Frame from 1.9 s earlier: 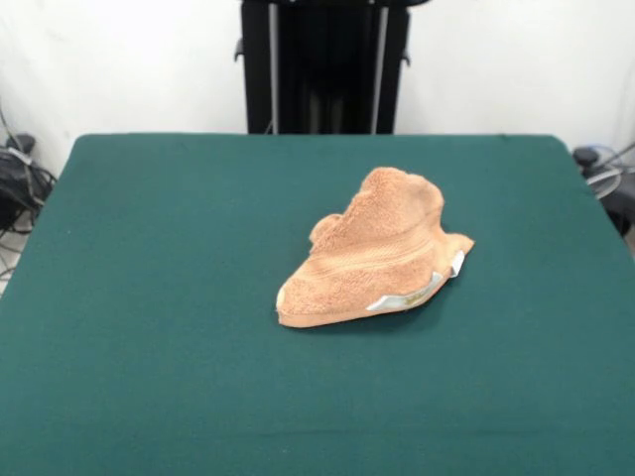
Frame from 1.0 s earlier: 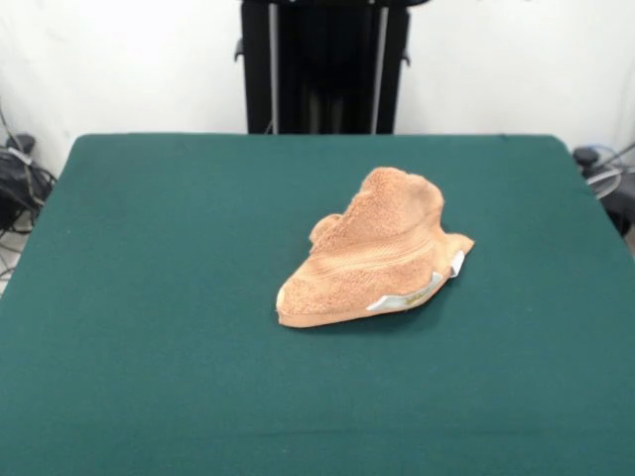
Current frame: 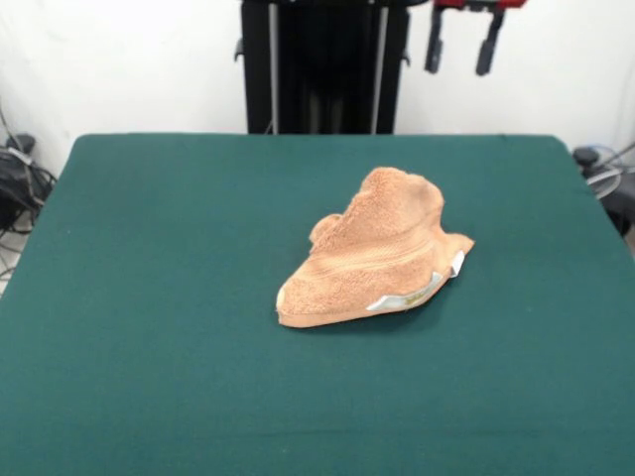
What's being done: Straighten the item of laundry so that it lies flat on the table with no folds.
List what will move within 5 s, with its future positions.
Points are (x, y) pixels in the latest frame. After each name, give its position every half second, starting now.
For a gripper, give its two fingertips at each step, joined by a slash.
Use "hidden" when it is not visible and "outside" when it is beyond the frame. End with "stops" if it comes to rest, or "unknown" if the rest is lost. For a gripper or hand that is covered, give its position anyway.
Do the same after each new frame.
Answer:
gripper: (481, 72)/(444, 71) (456, 83)/(420, 80) (445, 107)/(408, 102) (444, 130)/(407, 124) (438, 144)/(402, 139) (436, 156)/(401, 150) (431, 162)/(396, 156) (424, 174)/(391, 168) (406, 177)/(373, 171) (418, 172)/(383, 168) (461, 170)/(422, 170)

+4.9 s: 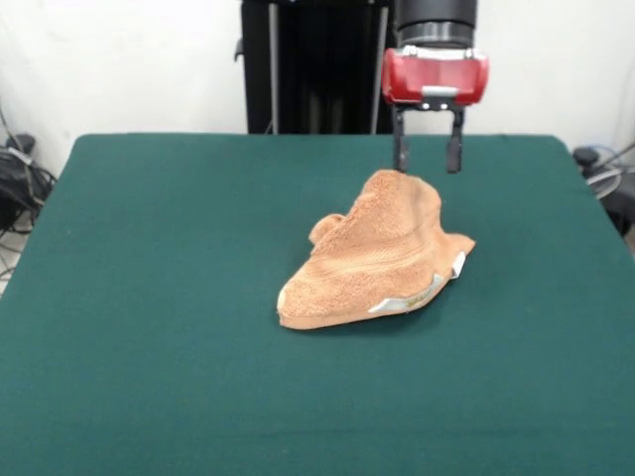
orange towel: (377, 256) (377, 256) (377, 256) (376, 255) (376, 254) (374, 254) (378, 256) (384, 262) (390, 264) stops
gripper: (451, 170)/(414, 169) (492, 172)/(452, 175) (488, 173)/(448, 172) (447, 175)/(409, 170) (420, 175)/(384, 168) (404, 183)/(368, 175) (395, 192)/(358, 186) (428, 203)/(390, 201) (474, 205)/(434, 207) (471, 204)/(431, 203) (444, 194)/(409, 188)

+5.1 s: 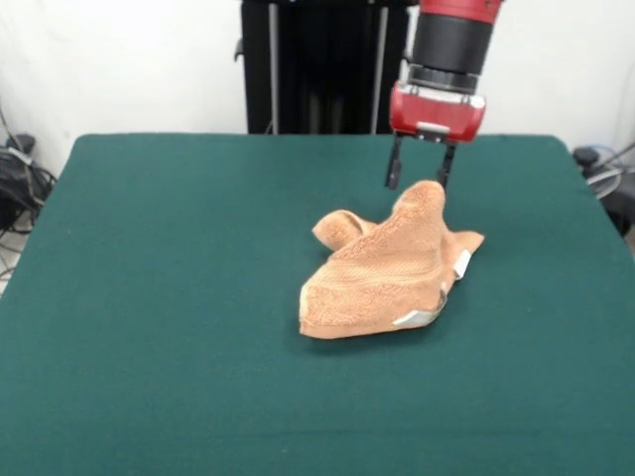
gripper: (436, 194)/(402, 188) (408, 195)/(375, 190) (408, 195)/(374, 192) (435, 197)/(400, 196) (454, 203)/(418, 205) (459, 205)/(424, 205) (452, 201)/(416, 199) (443, 207)/(404, 203) (437, 214)/(395, 209) (410, 218)/(410, 218) (408, 219)/(408, 219)

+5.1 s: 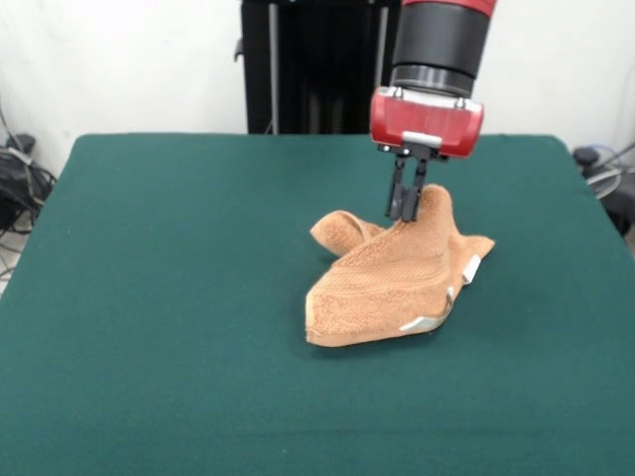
orange towel: (397, 271) (397, 271) (397, 271) (397, 271) (397, 271) (397, 271) (397, 271) (399, 271) (404, 271) (414, 270) (417, 270)
gripper: (405, 219)/(405, 219) (394, 220)/(393, 220) (414, 224)/(373, 216) (414, 224)/(372, 216) (395, 227)/(354, 219) (375, 233)/(335, 224) (377, 243)/(339, 235) (387, 252)/(348, 245) (402, 257)/(363, 252) (433, 258)/(392, 257) (443, 258)/(402, 259)

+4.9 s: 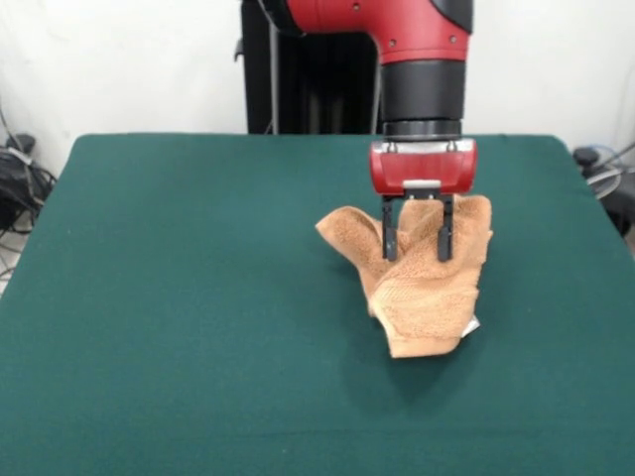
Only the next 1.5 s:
gripper: (443, 258)/(402, 258) (444, 262)/(404, 263) (438, 262)/(398, 263) (476, 249)/(433, 251)

